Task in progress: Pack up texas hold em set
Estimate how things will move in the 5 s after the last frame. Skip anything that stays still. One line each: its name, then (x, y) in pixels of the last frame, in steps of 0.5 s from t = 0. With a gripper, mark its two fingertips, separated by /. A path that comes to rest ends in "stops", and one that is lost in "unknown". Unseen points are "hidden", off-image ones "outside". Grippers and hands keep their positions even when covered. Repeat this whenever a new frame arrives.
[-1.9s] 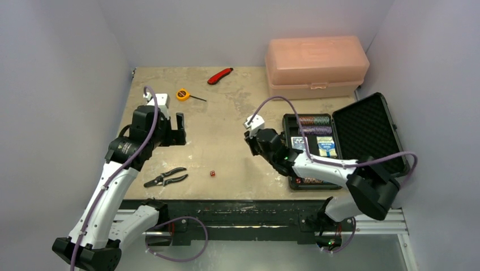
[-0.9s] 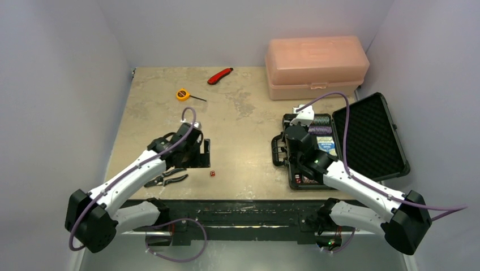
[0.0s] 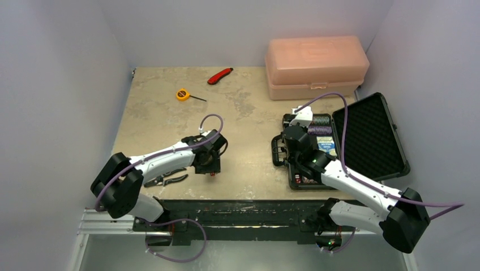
robot's left gripper: (207, 173)/(217, 172) (208, 173)/(215, 172) (211, 174)/(215, 173) (212, 173)/(214, 173) (213, 172)/(216, 172) (215, 171)/(218, 171) stops
robot's right gripper: (289, 125)/(291, 125) (289, 125)/(292, 125) (289, 125)/(292, 125) (289, 126)/(292, 126) (295, 123)/(298, 124) (291, 118)/(294, 119) (294, 120)/(296, 120) (293, 119)/(295, 119) (290, 119)/(297, 120) (286, 117)/(297, 119) (282, 113)/(293, 115)

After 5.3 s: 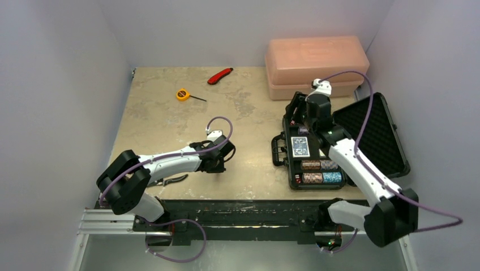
robot's left gripper: (218, 170)/(220, 170) (218, 171)/(220, 171) (219, 170)/(221, 170) (226, 163)/(229, 163) (238, 154)/(241, 154) (257, 144)/(259, 144) (278, 134)/(281, 134) (294, 128)/(296, 128) (299, 125)/(301, 125) (297, 127)/(299, 127) (293, 129)/(300, 128)
robot's right gripper: (288, 107)/(301, 110) (301, 109)/(315, 113) (305, 111)/(321, 117) (311, 111)/(330, 121) (322, 112)/(340, 126) (326, 113)/(344, 128) stops

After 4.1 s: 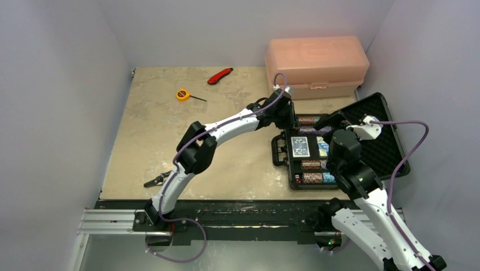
red die: hidden hidden hidden (293, 133) (293, 133) (293, 133) (293, 133) (293, 133) (293, 133) (286, 134) (274, 135)
red die: hidden hidden hidden hidden hidden (293, 123) (293, 123) (293, 123) (293, 123) (285, 124) (272, 125)
black poker set case: (343, 144) (343, 144) (343, 144) (343, 144) (343, 144) (343, 144) (343, 144) (343, 144) (343, 144) (336, 144) (324, 143)
robot's left gripper: (297, 127)/(300, 126) (296, 128)/(298, 128) (291, 128)/(301, 128) (282, 128)/(294, 129) (268, 130)/(279, 131) (264, 138)/(274, 139) (267, 141)/(278, 143) (271, 141)/(280, 143) (270, 143)/(276, 144) (264, 146)/(269, 147) (251, 148)/(257, 148)

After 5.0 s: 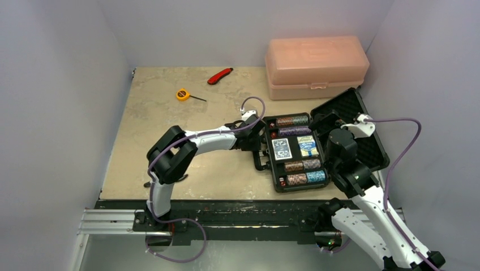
red die: (274, 135) (256, 136) (245, 136) (244, 136) (238, 140) stops
red die: (272, 125) (254, 126) (243, 126) (242, 126) (235, 130) stops
black poker set case: (324, 143) (305, 141) (293, 141) (292, 141) (286, 141) stops
robot's left gripper: (251, 148)/(256, 148) (234, 151)/(239, 150) (224, 151)/(229, 150) (210, 154)/(227, 150) (197, 156)/(217, 152) (192, 151)/(214, 149) (177, 136)/(200, 137) (168, 141)/(192, 146) (171, 143)/(194, 147) (170, 144)/(193, 149) (177, 145)/(199, 149)
robot's right gripper: (318, 115)/(336, 129) (317, 115)/(335, 129) (315, 115)/(333, 129) (303, 114)/(323, 122) (294, 108)/(316, 113) (296, 95)/(319, 102) (302, 89)/(323, 97) (327, 86)/(344, 98) (333, 105)/(337, 109) (327, 109)/(327, 109) (323, 106)/(323, 106)

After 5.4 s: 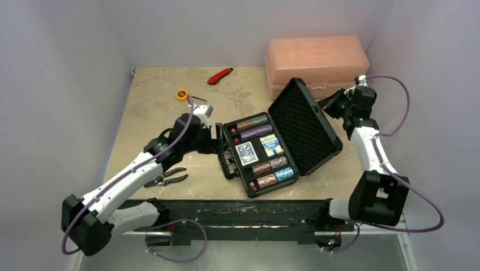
black poker set case: (282, 139) (279, 139) (277, 139) (275, 140) (272, 141) (267, 144) (263, 148) (260, 152) stops
robot's left gripper: (214, 144)/(230, 146) (246, 137)/(256, 136) (261, 133)/(262, 133) (269, 129)/(269, 129) (270, 127)/(270, 127) (270, 127)/(270, 127) (244, 136)/(252, 132) (206, 153)/(220, 147) (198, 157)/(213, 152) (194, 164)/(211, 159) (195, 165)/(213, 161)
robot's right gripper: (316, 103)/(316, 103) (306, 111)/(306, 111) (303, 112)/(303, 112) (299, 113)/(299, 113) (292, 117)/(292, 117) (285, 120)/(285, 120) (285, 120)/(285, 120) (285, 120)/(285, 120) (281, 120)/(281, 120) (270, 121)/(270, 121) (253, 126)/(253, 126)

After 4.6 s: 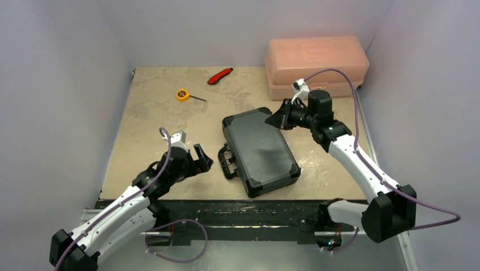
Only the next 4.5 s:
robot's left gripper: (195, 165)/(212, 161) (196, 166)/(214, 162) (200, 171)/(215, 168) (202, 172)/(213, 169) (202, 174)/(211, 172) (210, 171)/(212, 171) (217, 165)/(218, 165) (220, 164)/(220, 164) (222, 165)/(222, 165) (225, 160)/(225, 160)
robot's right gripper: (266, 121)/(266, 121) (248, 129)/(248, 129) (235, 139)/(235, 139) (237, 148)/(237, 148) stops

